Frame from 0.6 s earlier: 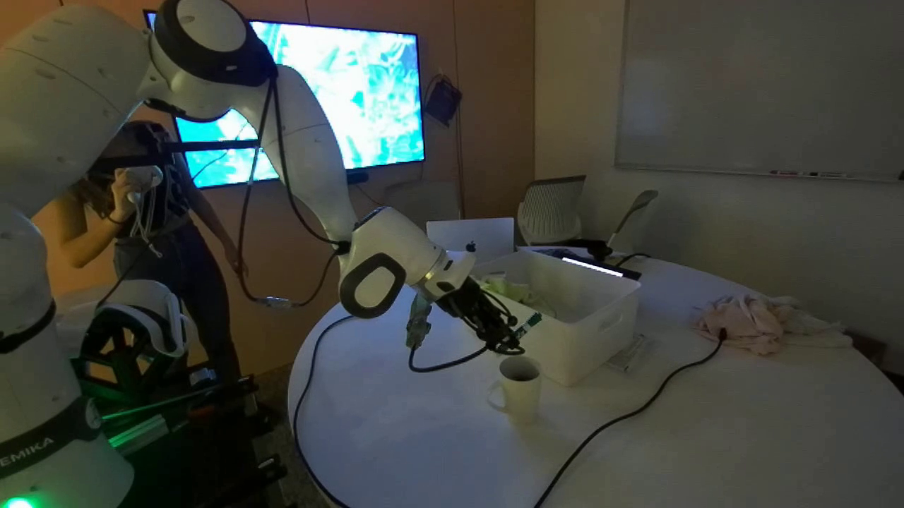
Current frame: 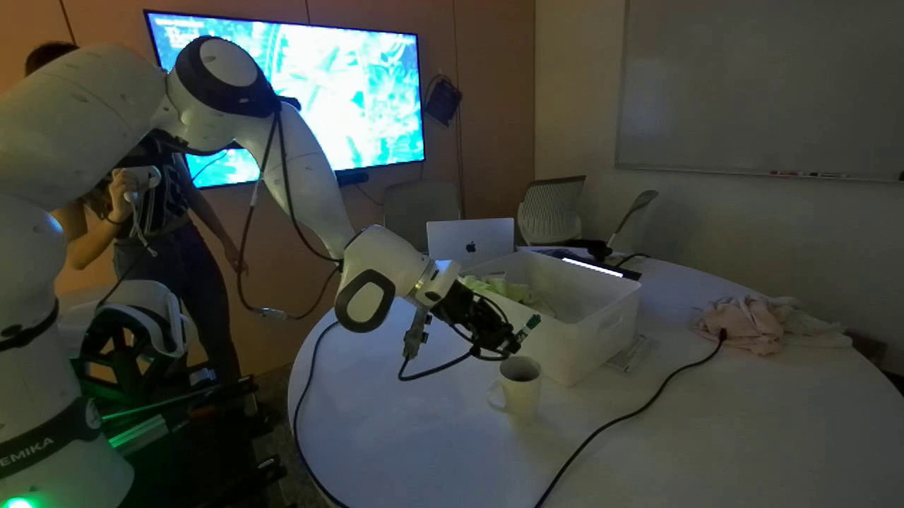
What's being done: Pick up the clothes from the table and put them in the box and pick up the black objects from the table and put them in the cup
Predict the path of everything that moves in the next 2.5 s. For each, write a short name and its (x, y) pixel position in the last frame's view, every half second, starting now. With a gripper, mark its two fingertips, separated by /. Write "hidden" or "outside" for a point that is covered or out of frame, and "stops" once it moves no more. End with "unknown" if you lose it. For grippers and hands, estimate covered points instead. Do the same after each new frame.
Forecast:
green-capped marker: (523, 333) (526, 351) (530, 368) stops
gripper: (517, 348)/(516, 342) (520, 348)/(519, 343) (521, 351)/(520, 341) (517, 338)/(513, 317) (495, 299)/(481, 285) (466, 270)/(446, 261)

